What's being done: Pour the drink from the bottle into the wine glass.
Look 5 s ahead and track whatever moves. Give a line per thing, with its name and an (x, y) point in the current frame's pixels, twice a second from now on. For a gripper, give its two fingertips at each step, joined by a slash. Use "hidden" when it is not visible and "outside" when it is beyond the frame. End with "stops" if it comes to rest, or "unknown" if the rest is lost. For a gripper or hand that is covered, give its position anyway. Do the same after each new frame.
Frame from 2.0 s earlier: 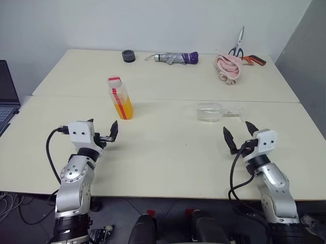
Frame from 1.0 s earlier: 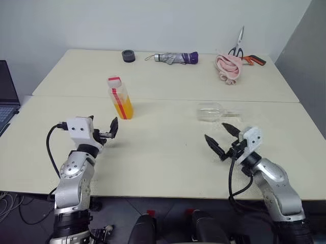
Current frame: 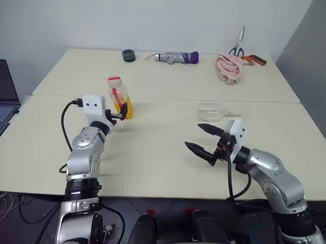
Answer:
clear bottle of orange drink: (121, 100) (121, 100) (121, 100) (123, 101) (125, 101) (129, 103) (157, 111) (186, 127) (191, 130) (191, 131) (188, 132)
white bottle cap with red stripe: (115, 81) (115, 81) (115, 81) (117, 82) (120, 83) (126, 85) (156, 94) (188, 109) (193, 113) stops
left gripper: (102, 101)/(126, 102) (105, 95)/(129, 96) (110, 91)/(133, 91) (113, 89)/(134, 90) (115, 89)/(134, 90) (120, 90)/(137, 92) (151, 98)/(167, 104) (191, 111)/(198, 124) (194, 116)/(201, 130) stops
right gripper: (184, 142)/(198, 125) (183, 140)/(196, 122) (182, 138)/(196, 122) (182, 138)/(195, 121) (182, 138)/(195, 121) (182, 138)/(196, 121) (191, 142)/(203, 123) (186, 125)/(202, 107) (179, 117)/(195, 102) (182, 115)/(191, 104) (184, 122)/(190, 107)

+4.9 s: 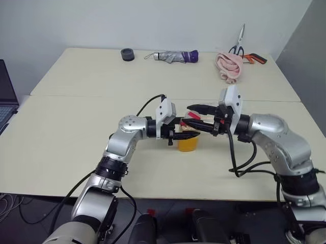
clear bottle of orange drink: (189, 134) (187, 127) (188, 127) (188, 126) (188, 125) (188, 125) (187, 122) (189, 124) stops
white bottle cap with red stripe: (193, 117) (190, 110) (192, 109) (193, 109) (193, 108) (191, 107) (189, 104) (192, 106) stops
left gripper: (196, 119)/(201, 134) (193, 113)/(198, 126) (194, 112)/(199, 126) (194, 112)/(199, 125) (194, 111)/(199, 124) (193, 110)/(198, 124) (191, 108)/(197, 120) (194, 110)/(199, 123) stops
right gripper: (181, 120)/(187, 107) (192, 124)/(200, 105) (185, 114)/(203, 100) (181, 108)/(203, 99) (184, 109)/(197, 102) (189, 116)/(197, 101) (186, 109)/(201, 98) (178, 105)/(196, 95) (179, 104)/(194, 96) (180, 107)/(191, 99) (181, 113)/(188, 99)

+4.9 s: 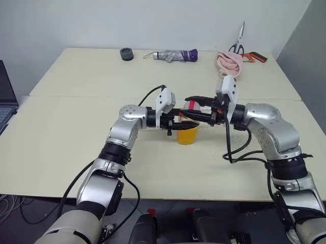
left gripper: (194, 111)/(199, 125) (192, 108)/(197, 122) (192, 109)/(197, 122) (192, 109)/(197, 122) (192, 109)/(197, 123) (191, 109)/(196, 123) stops
right gripper: (179, 111)/(185, 99) (188, 121)/(201, 100) (186, 116)/(202, 96) (184, 111)/(202, 92) (182, 108)/(203, 90) (184, 109)/(204, 91) (186, 110)/(206, 91) (191, 107)/(211, 90) (198, 109)/(218, 92) (201, 117)/(220, 98) (199, 119)/(216, 99)

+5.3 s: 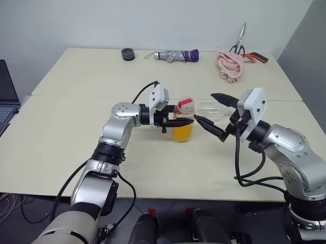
white bottle cap with red stripe: (186, 105) (185, 105) (186, 106) (186, 106) (186, 106) (185, 106) (185, 106) (185, 106) (184, 106) (185, 105) (192, 109)
right gripper: (194, 115)/(210, 95) (182, 111)/(199, 90) (180, 108)/(198, 88) (179, 107)/(197, 86) (178, 106)/(196, 85) (178, 111)/(195, 89) (178, 114)/(193, 92) (177, 114)/(192, 93) (176, 112)/(188, 94) (175, 105)/(183, 95) (183, 109)/(190, 100)

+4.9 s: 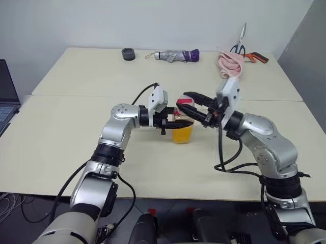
clear bottle of orange drink: (183, 123) (179, 122) (171, 117) (144, 107) (111, 100) (103, 99) (103, 99) (102, 99) (100, 100) (100, 100) (95, 101)
white bottle cap with red stripe: (185, 103) (218, 133) (227, 143) hidden hidden hidden hidden hidden (227, 144) (227, 144) (224, 143)
clear wine glass: (219, 112) (219, 112) (219, 112) (219, 112) (219, 112) (219, 112) (219, 112) (219, 112) (219, 112) (219, 112) (203, 97)
left gripper: (188, 109)/(194, 123) (184, 108)/(189, 121) (174, 104)/(182, 115) (141, 95)/(153, 101) (102, 87)/(118, 90) (90, 93)/(114, 96) (93, 111)/(116, 114) (113, 125)/(132, 133) (151, 123)/(162, 142) (158, 122)/(168, 141) (149, 120)/(162, 136)
right gripper: (176, 103)/(183, 93) (210, 132)/(218, 126) (220, 141)/(235, 134) (200, 140)/(215, 127) (164, 133)/(176, 114) (157, 133)/(169, 113) (169, 136)/(182, 116) (198, 132)/(209, 112) (226, 120)/(230, 103) (227, 113)/(228, 105) (209, 100)/(211, 96)

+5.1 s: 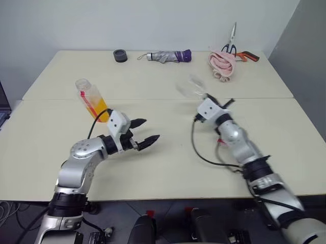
clear bottle of orange drink: (94, 101) (102, 99) stops
clear wine glass: (199, 93) (166, 95) (169, 101) stops
left gripper: (147, 120)/(160, 135) (128, 117)/(144, 130) (125, 110)/(141, 125) (126, 106)/(142, 122) (126, 101)/(143, 116) (117, 116)/(135, 128) (93, 115)/(115, 120) (88, 108)/(110, 113) (86, 102)/(108, 106) (84, 96)/(105, 100) (89, 92)/(112, 97)
right gripper: (204, 98)/(207, 94) (164, 106)/(169, 104) (164, 110)/(170, 109) (159, 119)/(174, 112) (164, 125)/(179, 116) (174, 141)/(185, 126) (177, 157)/(185, 135) (176, 156)/(184, 133) (174, 154)/(182, 131) (171, 153)/(179, 129) (168, 147)/(176, 121)

